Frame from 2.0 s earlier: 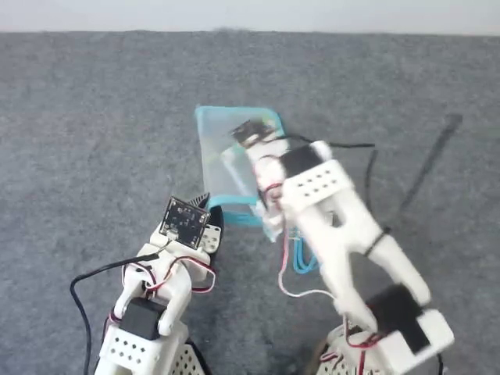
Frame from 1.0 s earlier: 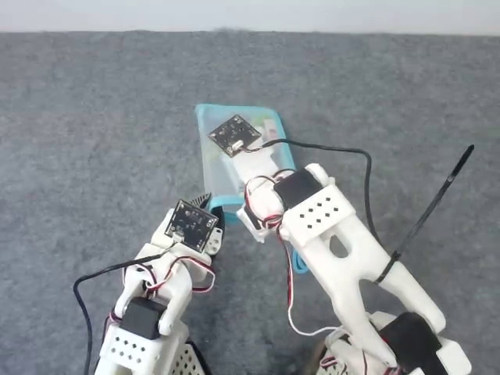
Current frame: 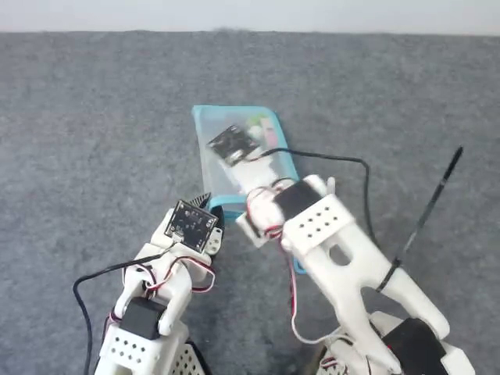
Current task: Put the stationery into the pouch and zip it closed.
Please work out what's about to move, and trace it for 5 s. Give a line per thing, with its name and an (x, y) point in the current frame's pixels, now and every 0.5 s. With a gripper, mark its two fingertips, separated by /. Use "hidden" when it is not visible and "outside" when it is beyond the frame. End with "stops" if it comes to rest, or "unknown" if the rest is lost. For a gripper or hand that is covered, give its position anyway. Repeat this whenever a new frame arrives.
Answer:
translucent blue zipper pouch: (247, 162) (244, 162) (242, 161) (241, 160) (241, 160) (238, 160) (234, 160) stops
light blue pen: hidden hidden (241, 169) (241, 168) (240, 166) (237, 165) (232, 165) stops
green and white glue stick: (242, 144) (238, 144) (233, 144) stops
green and gray pen: (236, 138) (231, 139) (226, 139) stops
left gripper: (211, 193)/(216, 201) (210, 193)/(215, 200) (209, 192)/(214, 199) (208, 192)/(214, 199) (210, 192)/(216, 199) (203, 189)/(209, 196) (189, 185)/(194, 191) (180, 182)/(186, 187) stops
right gripper: (248, 191)/(262, 184) (254, 184)/(267, 177) (259, 176)/(272, 170) (253, 172)/(266, 165) (256, 168)/(269, 161) (277, 180)/(290, 175) (302, 205)/(315, 200) (324, 216)/(337, 213) (331, 216)/(344, 213) (326, 217)/(339, 214) (321, 217)/(334, 214)

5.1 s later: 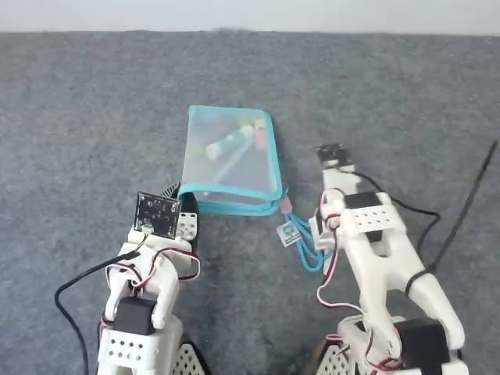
white and cream pen: (330, 226) (330, 226) (335, 225) (342, 224) (342, 224) (342, 224) (341, 225) (341, 213) (335, 192) (274, 227) (270, 216)
right gripper: (323, 216)/(337, 213) (327, 206)/(341, 204) (342, 202)/(359, 200) (358, 202)/(378, 202) (343, 211)/(367, 210) (336, 219)/(358, 217) (333, 222)/(348, 219) (337, 212)/(346, 210) (336, 203)/(344, 199) (281, 235)/(287, 228) (278, 225)/(283, 218)

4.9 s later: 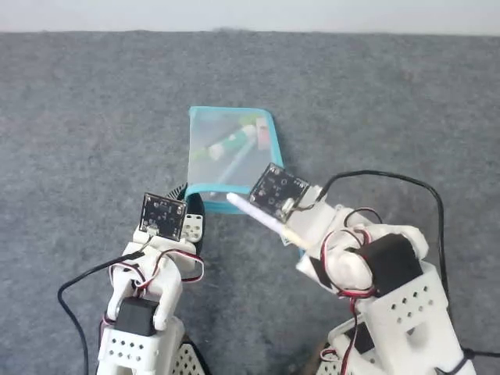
white and cream pen: (272, 224) (265, 185) (243, 177) (242, 177) (241, 177) (239, 176) (237, 175) (236, 172) (236, 167) (236, 166) (233, 172)
light blue pen: (234, 166) (234, 162) (232, 162) (228, 161) (225, 159) (225, 159) (225, 159) (225, 160) (224, 160) (224, 160) (223, 164)
green and white glue stick: (233, 142) (233, 142) (230, 141) (227, 139) (224, 138) (224, 138) (224, 138) (224, 138) (223, 138) (223, 138) (225, 142)
pink eraser: (262, 134) hidden hidden hidden (252, 127) (252, 127) (252, 127) (251, 127) (250, 127) (250, 127) (255, 133)
green and gray pen: (225, 137) (225, 137) (223, 137) (219, 135) (217, 134) (217, 134) (217, 134) (217, 134) (215, 134) (215, 134) (218, 138)
right gripper: (280, 233)/(285, 226) (269, 194)/(275, 187) (248, 185)/(257, 178) (275, 172)/(294, 162) (290, 167)/(314, 156) (286, 175)/(308, 164) (282, 183)/(302, 172) (266, 193)/(285, 180) (234, 204)/(251, 190) (247, 197)/(266, 182) (268, 190)/(290, 177)

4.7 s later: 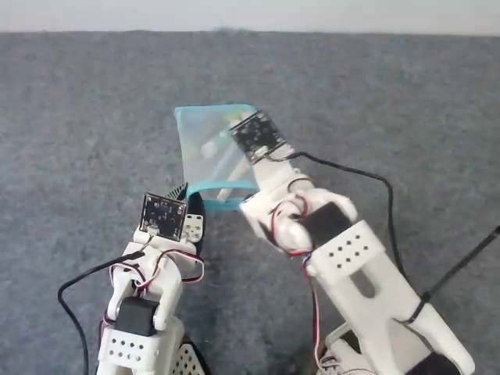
translucent blue zipper pouch: (228, 158) (225, 164) (224, 167) (227, 165) (222, 160) (222, 157) (228, 161) (245, 170) (261, 180) (264, 184) (259, 185)
white and cream pen: (237, 166) (230, 175) (226, 179) (226, 177) (224, 174) (223, 172) (229, 175) (244, 184) (258, 192) (262, 197) (259, 200)
light blue pen: (224, 160) (222, 167) (222, 170) (223, 168) (218, 164) (218, 162) (224, 165) (240, 174) (255, 183) (259, 188) (254, 191)
green and white glue stick: (223, 138) (227, 145) (231, 148) (230, 146) (221, 141) (217, 138) (226, 142) (249, 150) (272, 159) (278, 165) (274, 169)
pink eraser: (250, 127) (258, 137) (263, 143) (262, 139) (251, 130) (245, 125) (255, 130) (281, 141) (307, 153) (314, 162) (308, 170)
green and gray pen: (215, 134) (220, 140) (225, 142) (226, 139) (215, 135) (209, 134) (219, 137) (242, 145) (266, 153) (272, 158) (266, 162)
left gripper: (188, 183)/(195, 188) (171, 185)/(177, 190) (165, 186)/(171, 191) (173, 184)/(180, 191) (176, 185)/(183, 191) (182, 185)/(188, 191) (185, 187)/(191, 193) (189, 189)/(195, 195) (193, 192)/(199, 198) stops
right gripper: (257, 192)/(277, 177) (276, 189)/(298, 177) (281, 198)/(304, 184) (266, 214)/(292, 193) (262, 200)/(297, 175) (262, 199)/(292, 175) (260, 207)/(286, 184) (251, 220)/(278, 193) (242, 232)/(270, 203) (235, 246)/(256, 213) (229, 261)/(240, 222)

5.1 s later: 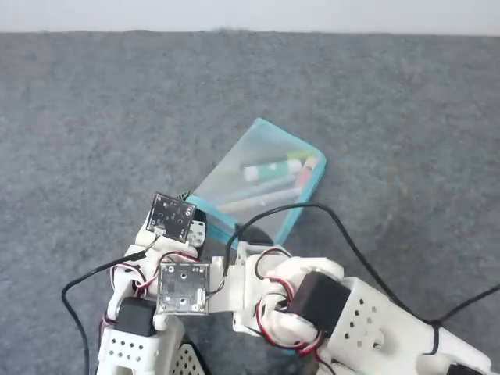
translucent blue zipper pouch: (258, 185) (258, 185) (256, 183) (254, 176) (258, 163) (270, 141) (272, 149) (263, 169) (263, 171) (267, 168) (268, 166)
white and cream pen: (259, 201) (259, 201) (259, 199) (256, 190) (259, 177) (273, 157) (276, 164) (265, 183) (261, 185) stops
light blue pen: (253, 191) (253, 191) (252, 189) (250, 181) (249, 177) hidden hidden hidden (259, 178) (260, 175) (260, 173)
green and white glue stick: (273, 170) (273, 170) (270, 169) (267, 164) (271, 155) (287, 138) (291, 146) (282, 165) (282, 167) (285, 164) (287, 162)
pink eraser: (307, 172) (307, 172) (305, 170) (300, 164) (303, 154) (317, 139) (322, 150) (315, 172) (314, 174) (317, 169) (319, 167)
green and gray pen: (265, 162) (265, 162) (263, 162) (259, 157) (262, 149) (277, 134) (284, 140) (275, 156) (277, 158) (280, 154) (281, 152)
left gripper: (191, 191)/(197, 199) (191, 191)/(197, 199) (190, 191)/(196, 198) (189, 191)/(196, 198) (189, 192)/(202, 200) (191, 197)/(217, 203) (212, 203)/(247, 225) (224, 207)/(251, 227) (227, 210)/(233, 216) (221, 205)/(227, 212) (217, 202)/(223, 209)
right gripper: (228, 264)/(237, 224) (255, 257)/(283, 219) (260, 237)/(283, 195) (266, 220)/(282, 196) (273, 201)/(283, 190) (281, 179)/(288, 173) (278, 187)/(285, 182) (263, 210)/(270, 204) (262, 216)/(269, 210) (270, 213)/(277, 207) (273, 212)/(280, 205)

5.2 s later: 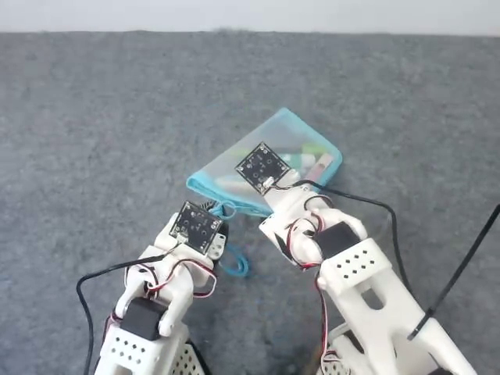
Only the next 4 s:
translucent blue zipper pouch: (268, 166) (267, 166) (276, 161) (283, 158) (250, 170) (253, 170) (254, 170) (255, 170) (255, 161)
white and cream pen: (259, 182) (258, 182) (271, 179) (282, 177) (243, 185) (250, 186) (253, 186) (254, 186) (254, 181)
light blue pen: (260, 173) (260, 173) (269, 170) (279, 166) (242, 173) (247, 176) (249, 176) (249, 176) (248, 170)
green and white glue stick: (287, 162) (287, 161) (294, 153) (297, 148) (266, 152) (267, 155) (270, 155) (270, 155) (271, 150)
pink eraser: (319, 167) (319, 167) (326, 157) hidden (299, 154) (301, 153) stops
green and gray pen: (281, 152) (281, 151) (287, 144) (291, 141) (257, 144) (259, 146) (261, 146) (262, 146) (263, 141)
left gripper: (216, 202)/(223, 209) (197, 197)/(204, 205) (189, 195)/(197, 202) (189, 195)/(197, 202) (184, 195)/(191, 200) (195, 198)/(202, 204) stops
right gripper: (273, 212)/(280, 205) (273, 212)/(280, 206) (291, 205)/(298, 199) (312, 199)/(319, 194) (354, 189)/(379, 184) (351, 195)/(376, 187) (288, 233)/(314, 202) (264, 241)/(293, 205) (251, 227)/(279, 195)

